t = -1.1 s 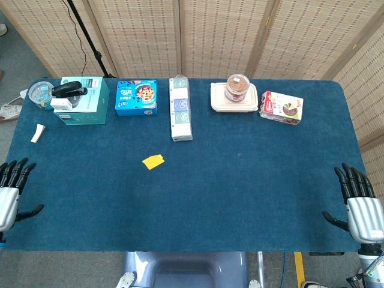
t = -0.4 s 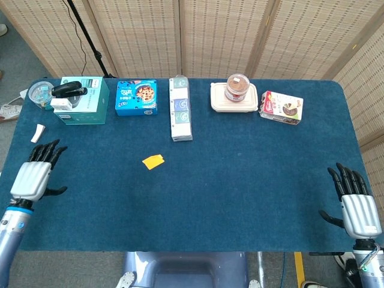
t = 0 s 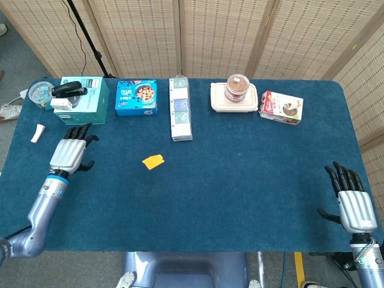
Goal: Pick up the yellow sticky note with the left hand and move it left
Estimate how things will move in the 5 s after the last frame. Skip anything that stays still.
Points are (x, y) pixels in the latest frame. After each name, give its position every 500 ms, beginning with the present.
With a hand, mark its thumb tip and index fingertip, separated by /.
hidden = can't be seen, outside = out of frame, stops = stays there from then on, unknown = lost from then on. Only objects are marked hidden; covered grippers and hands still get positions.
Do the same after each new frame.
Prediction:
left hand: (94, 162)/(98, 139) (127, 158)/(131, 142) (148, 160)/(152, 146) (152, 162)/(157, 150) (155, 164)/(159, 154) (156, 164)/(159, 155) (156, 162)/(159, 155) (157, 160)/(160, 156) (157, 158)/(160, 156) (157, 158)/(160, 156) (154, 158)/(156, 157)

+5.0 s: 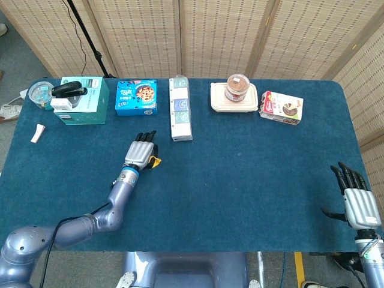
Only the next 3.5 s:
yellow sticky note: (155, 161) (145, 164) (129, 166) (133, 160) (144, 156) (139, 144) (127, 142) (89, 145)
left hand: (154, 158)/(156, 157) (140, 163)/(142, 161) (123, 166)/(125, 164) (126, 159)/(129, 157) (136, 166)/(140, 155) (127, 180)/(136, 148) (116, 185)/(124, 147) (86, 191)/(87, 150)

